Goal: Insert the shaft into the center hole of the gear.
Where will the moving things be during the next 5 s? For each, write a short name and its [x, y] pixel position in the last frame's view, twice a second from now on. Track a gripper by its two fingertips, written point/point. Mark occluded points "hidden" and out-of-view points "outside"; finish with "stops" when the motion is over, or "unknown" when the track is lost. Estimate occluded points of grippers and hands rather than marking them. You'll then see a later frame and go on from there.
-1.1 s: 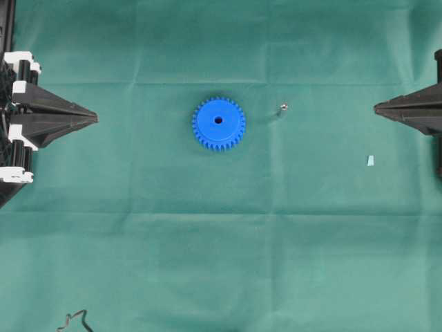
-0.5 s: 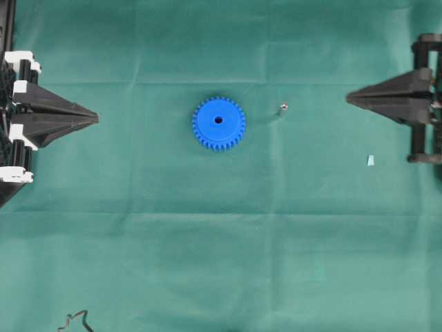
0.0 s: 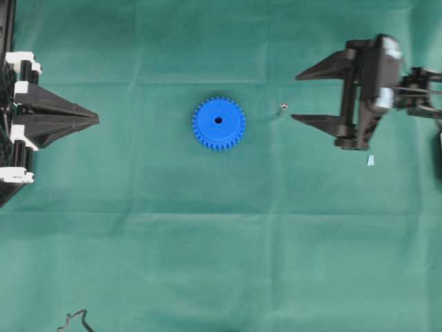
small metal shaft: [283, 109] [283, 109] [283, 110] [282, 109] [278, 103] [278, 102] [252, 103] [223, 109] [220, 112] stops
right gripper: [296, 77]/[291, 116] [283, 93]/[278, 126] [280, 104]/[280, 113] [279, 102]/[279, 111] [276, 95]/[275, 104] [276, 94]/[275, 103] [249, 96]/[248, 106] [220, 102]/[219, 112] [217, 104]/[216, 114] stops

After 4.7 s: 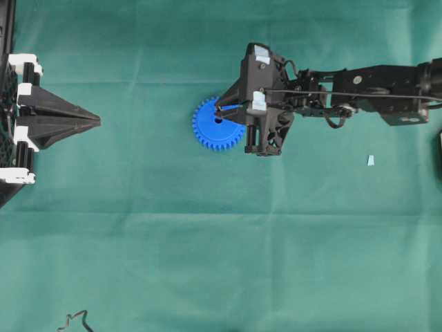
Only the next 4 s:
right gripper: [215, 104]/[214, 114] [214, 107]/[214, 116] [214, 109]/[214, 119] [213, 111]/[213, 120] [215, 113]/[215, 122] [216, 113]/[216, 125] [235, 97]/[234, 122] [255, 79]/[253, 117] [283, 71]/[280, 116]

